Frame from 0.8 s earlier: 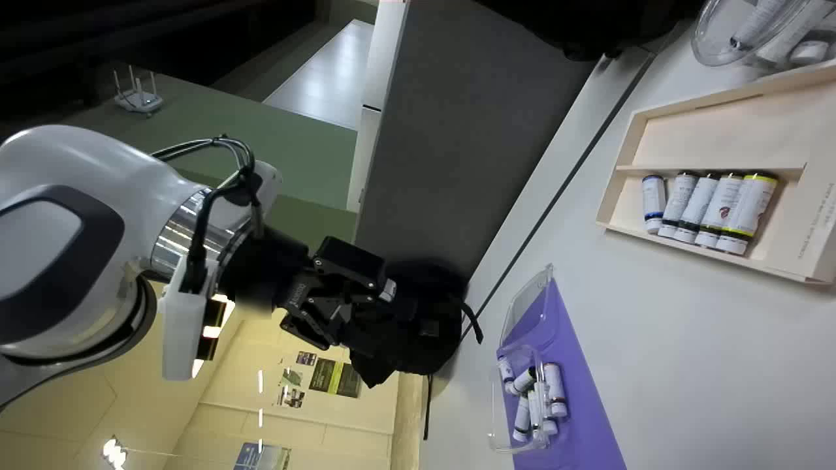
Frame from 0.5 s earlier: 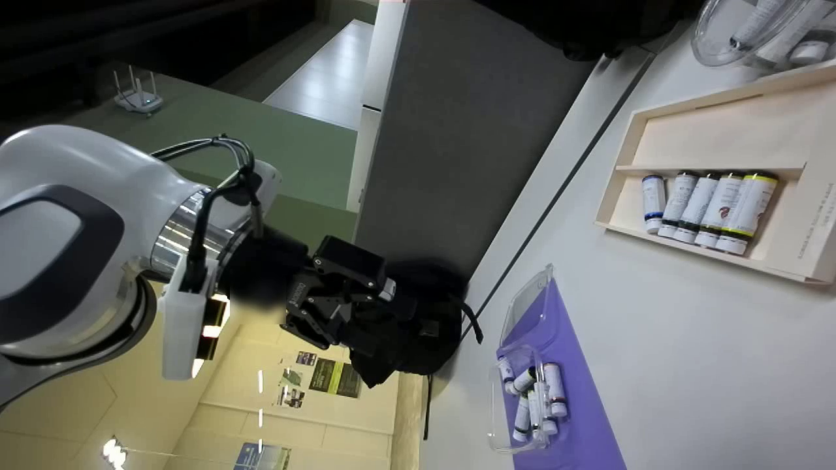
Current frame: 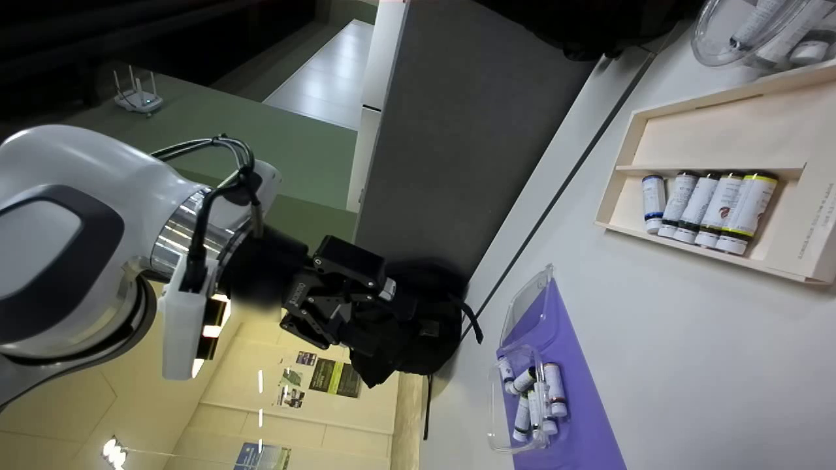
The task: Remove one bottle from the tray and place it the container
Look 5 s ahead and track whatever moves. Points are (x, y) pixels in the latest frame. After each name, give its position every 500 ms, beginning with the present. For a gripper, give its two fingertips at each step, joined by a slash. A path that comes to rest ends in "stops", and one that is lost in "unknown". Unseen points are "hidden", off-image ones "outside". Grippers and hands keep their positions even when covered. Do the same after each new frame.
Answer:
gripper: (412, 309)/(377, 345) (412, 308)/(377, 345) (424, 283)/(391, 323) (482, 213)/(454, 259) (511, 119)/(475, 169) (512, 119)/(475, 166) (569, 107)/(519, 134) (601, 114)/(550, 128) (599, 112)/(549, 126) (601, 117)/(551, 131) (635, 193)/(588, 202)

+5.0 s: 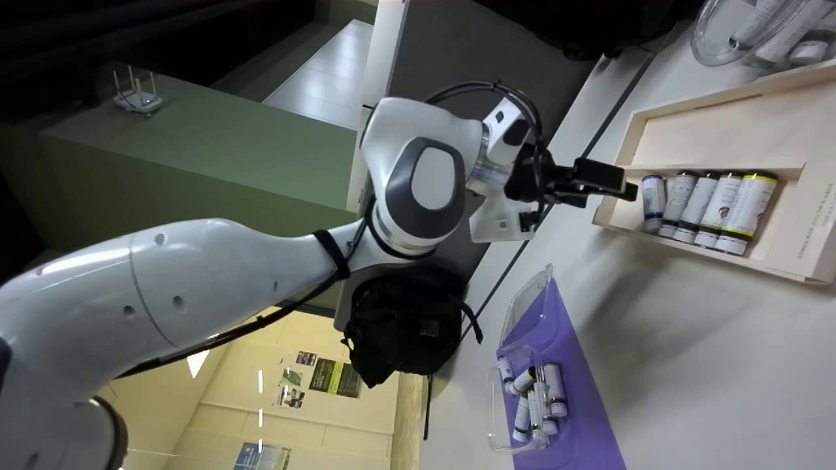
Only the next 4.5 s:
small white bottle with blue band: (653, 204) (654, 202) (654, 201) (654, 201) (653, 201) (648, 200) (614, 189) (538, 205) (508, 279) (507, 376)
gripper: (635, 193)/(588, 202) (646, 192)/(600, 203) (652, 174)/(605, 189) (678, 169)/(626, 185) (670, 184)/(619, 198) (668, 199)/(639, 206) (638, 189)/(623, 193) (543, 187)/(532, 193) (497, 290)/(489, 296) (510, 391)/(501, 397)

